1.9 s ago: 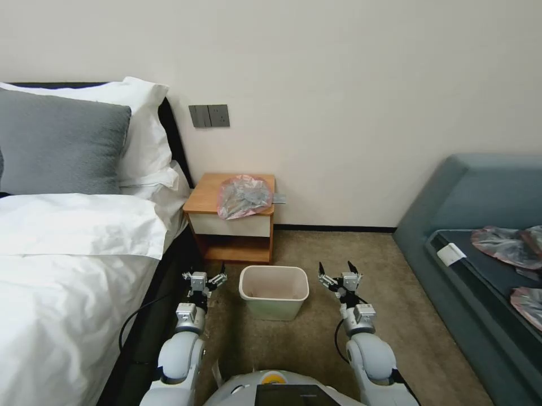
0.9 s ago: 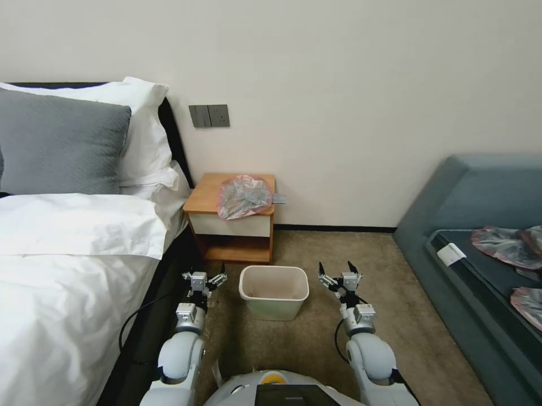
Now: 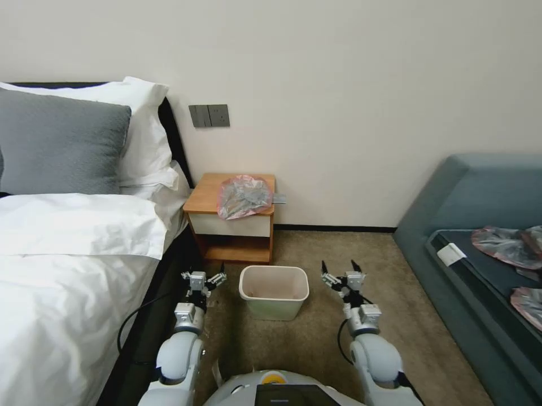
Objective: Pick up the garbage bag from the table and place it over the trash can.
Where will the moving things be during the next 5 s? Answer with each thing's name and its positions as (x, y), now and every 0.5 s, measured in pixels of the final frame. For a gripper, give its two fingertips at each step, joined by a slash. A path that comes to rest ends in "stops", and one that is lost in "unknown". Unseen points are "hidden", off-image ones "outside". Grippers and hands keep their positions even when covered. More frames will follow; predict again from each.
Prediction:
robot's left gripper: (196, 260)/(224, 261) (162, 240)/(198, 238) (147, 237)/(187, 234) (151, 238)/(190, 236) (152, 240)/(191, 238) (153, 247)/(192, 246) (154, 254)/(192, 253) stops
robot's right gripper: (349, 262)/(321, 262) (386, 248)/(350, 247) (396, 247)/(357, 244) (390, 251)/(358, 243) (372, 230)/(347, 222) (344, 214)/(333, 199) (299, 211)/(296, 194) (287, 208)/(285, 192) (283, 202)/(281, 193) (281, 196)/(280, 195) (282, 200)/(282, 200)

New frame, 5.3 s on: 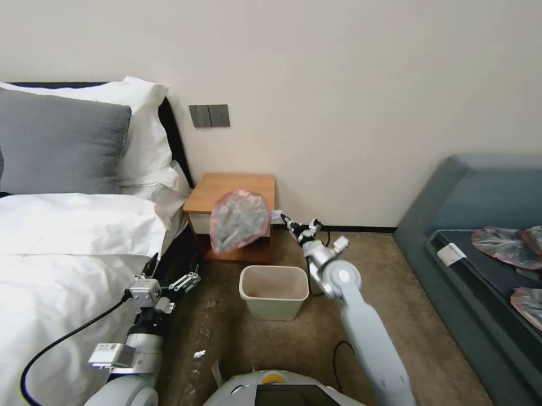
gray garbage bag with pink rim: (241, 220) (245, 240) (249, 261) (253, 281) stops
robot's left gripper: (158, 254)/(197, 253) (159, 240)/(197, 239) (158, 233)/(196, 232) (160, 235)/(197, 233) (163, 237)/(200, 236) (213, 245)/(245, 250) (247, 261)/(274, 267) (253, 270)/(272, 273) (236, 274)/(258, 276) (236, 276)/(254, 277) (234, 276)/(250, 276)
robot's right gripper: (282, 215)/(282, 215) (286, 257)/(286, 257) (292, 266)/(292, 266) (298, 274)/(295, 271) (326, 279)/(313, 266) (346, 271)/(329, 254) (344, 271)/(326, 254) (341, 272)/(325, 255) (337, 271)/(321, 255) (337, 275)/(321, 258) (338, 277)/(321, 260)

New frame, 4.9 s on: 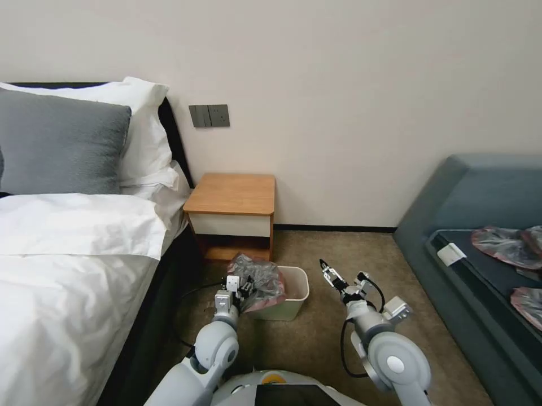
gray garbage bag with pink rim: (256, 283) (257, 284) (258, 286) (252, 278) (243, 267) (237, 266) (236, 266) (237, 266) (239, 269) stops
pale green trash can: (274, 292) (274, 292) (274, 290) (270, 277) (262, 262) (258, 261) (260, 261) (262, 262) (260, 266) stops
robot's left gripper: (234, 276)/(250, 276) (238, 277)/(250, 278) (242, 280)/(249, 280) (242, 266)/(244, 266) (224, 254)/(227, 254) (220, 250)/(223, 250) (217, 245)/(220, 245) (220, 246)/(223, 246) (221, 251)/(224, 251) (220, 258)/(222, 258) (222, 258)/(224, 258)
robot's right gripper: (338, 276)/(321, 260) (337, 278)/(321, 261) (336, 278)/(320, 261) (332, 260)/(316, 245) (290, 255)/(267, 256) (272, 257)/(247, 262) (272, 253)/(249, 257) (266, 251)/(256, 254) (263, 251)/(263, 251) (271, 241)/(271, 241) (282, 236)/(281, 236)

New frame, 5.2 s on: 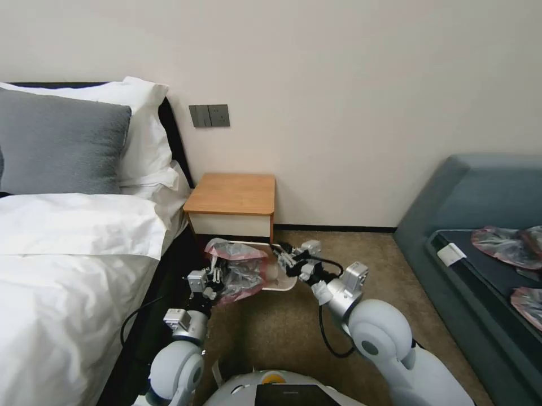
gray garbage bag with pink rim: (239, 270) (237, 267) (235, 265) (237, 266) (239, 267) (248, 262) (254, 259) (252, 257) (251, 255) (243, 250) (235, 247)
pale green trash can: (257, 266) (257, 262) (257, 259) (256, 262) (255, 265) (259, 266) (259, 265) (255, 261) (254, 257) (247, 251) (239, 247)
robot's left gripper: (217, 254)/(220, 254) (214, 248)/(216, 248) (215, 247)/(218, 246) (216, 247)/(219, 247) (215, 251)/(218, 251) (222, 254)/(224, 254) (220, 250)/(222, 250) (214, 247)/(216, 247) (215, 245)/(217, 245) (208, 244)/(210, 244) (196, 244)/(199, 243)
robot's right gripper: (277, 243)/(269, 246) (274, 248)/(252, 259) (271, 246)/(252, 254) (261, 247)/(257, 248) (260, 242)/(259, 242) (280, 223)/(280, 223) (294, 229)/(294, 229) (302, 231)/(294, 232) (317, 235)/(296, 236) (321, 240)/(297, 242) (305, 233)/(288, 221)

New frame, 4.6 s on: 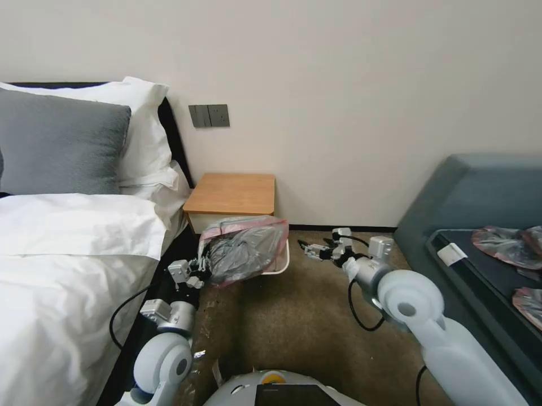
gray garbage bag with pink rim: (241, 249) (234, 247) (239, 246) (244, 244) (245, 244) (246, 242) (246, 247) (245, 251) (241, 252) (236, 249) (231, 246)
pale green trash can: (245, 250) (237, 246) (243, 246) (246, 245) (247, 245) (247, 245) (246, 248) (243, 251) (239, 250) (234, 248) (230, 245)
robot's left gripper: (206, 244)/(208, 244) (198, 243)/(200, 242) (204, 241)/(207, 240) (205, 237)/(208, 237) (205, 236)/(207, 236) (204, 236)/(207, 236) (203, 238)/(206, 237) (203, 240)/(205, 239) (195, 238)/(198, 237) (194, 238)/(196, 237) (183, 238)/(185, 237)
robot's right gripper: (324, 239)/(299, 240) (295, 241)/(278, 228) (278, 255)/(260, 243) (278, 256)/(259, 245) (277, 255)/(258, 244) (271, 250)/(262, 245) (268, 252)/(268, 252) (270, 269)/(270, 269) (274, 273)/(273, 273) (279, 271)/(276, 271) (292, 270)/(276, 270)

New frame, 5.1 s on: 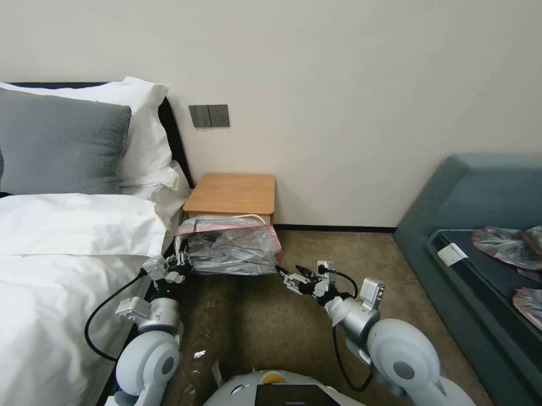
gray garbage bag with pink rim: (229, 245) (229, 248) (232, 249) (236, 249) (238, 249) (241, 247) (245, 244) (248, 244) (248, 245) (247, 246) (252, 250)
pale green trash can: (229, 244) (229, 247) (231, 246) (235, 246) (238, 245) (241, 246) (245, 246) (249, 245) stops
robot's left gripper: (183, 239)/(185, 238) (181, 242)/(184, 241) (187, 241)/(189, 240) (191, 241)/(193, 240) (194, 242)/(196, 241) (195, 242)/(197, 241) (200, 243)/(202, 242) (206, 241)/(208, 240) (205, 240)/(207, 239) (205, 242)/(207, 241) (210, 241)/(212, 240)
robot's right gripper: (295, 267)/(277, 267) (300, 258)/(277, 257) (290, 226)/(272, 225) (287, 227)/(269, 225) (281, 226)/(272, 225) (278, 224)/(278, 224) (285, 216)/(285, 216) (289, 218)/(289, 218) (287, 225)/(287, 225) stops

